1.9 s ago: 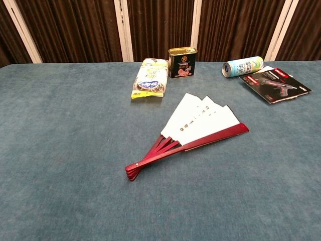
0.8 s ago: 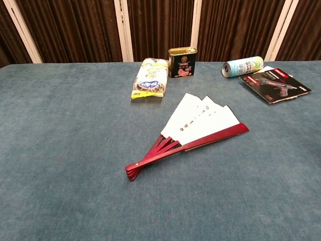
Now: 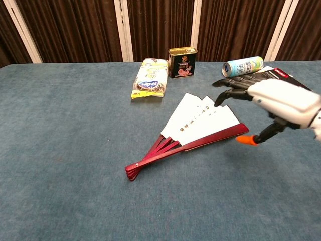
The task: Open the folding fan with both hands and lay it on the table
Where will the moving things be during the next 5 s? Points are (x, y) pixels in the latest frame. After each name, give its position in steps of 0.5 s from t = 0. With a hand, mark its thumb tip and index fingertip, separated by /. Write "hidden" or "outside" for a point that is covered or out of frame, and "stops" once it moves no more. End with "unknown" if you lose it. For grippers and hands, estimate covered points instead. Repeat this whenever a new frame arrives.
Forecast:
red and white folding fan: (190, 129) (190, 129) (190, 129) (190, 129) (190, 129) (190, 129) (190, 130) (191, 126) (189, 111) (192, 77) (184, 51)
right robot hand: (237, 139)/(216, 105) (210, 140)/(193, 111) (203, 149)/(188, 123) (196, 154)/(183, 130) (190, 158)/(179, 137) (182, 161)/(177, 146) (177, 154)/(175, 148) (179, 147)/(177, 140) (182, 120)/(181, 114) (190, 66)/(188, 59) (192, 18)/(190, 11)

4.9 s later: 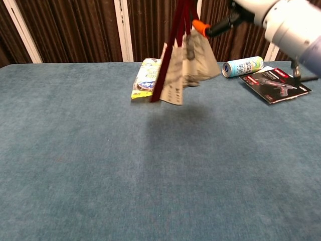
red and white folding fan: (184, 53) (188, 42) (179, 34) (172, 29) (169, 26) (165, 28) (164, 30) (167, 28) (190, 33) (198, 36) (204, 39)
left robot hand: outside (16, 62)/(20, 8) (83, 62)/(90, 19) (119, 60)/(122, 31) (143, 60)/(141, 35) (133, 51)/(132, 33) (118, 41)/(118, 29) (90, 14)/(91, 4) (75, 3)/(74, 0) (80, 3)/(79, 0) (86, 7)/(84, 0)
right robot hand: (194, 22)/(191, 14) (186, 0)/(184, 0) outside outside outside outside outside (224, 0)/(222, 0) (246, 4)/(243, 0) (263, 8)/(260, 0) (274, 4)/(271, 0)

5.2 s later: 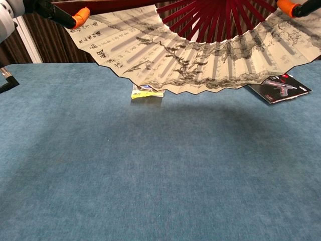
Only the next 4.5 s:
red and white folding fan: (207, 40) (213, 49) (238, 94) (238, 102) (240, 107) (245, 111) (256, 104) (271, 100) (281, 115) (287, 139)
left robot hand: (88, 9)/(86, 0) (90, 23)/(93, 17) (81, 48)/(83, 0) (72, 49)/(74, 0) (67, 44)/(67, 0) (64, 40)/(63, 0) (66, 40)/(64, 0) (62, 37)/(60, 0) (53, 37)/(50, 0) (30, 40)/(25, 0)
right robot hand: (278, 3)/(276, 0) (291, 20)/(290, 10) (311, 56)/(307, 0) (309, 78)/(280, 11) (302, 92)/(256, 26) (308, 104)/(252, 45) (319, 75)/(268, 17) outside outside outside

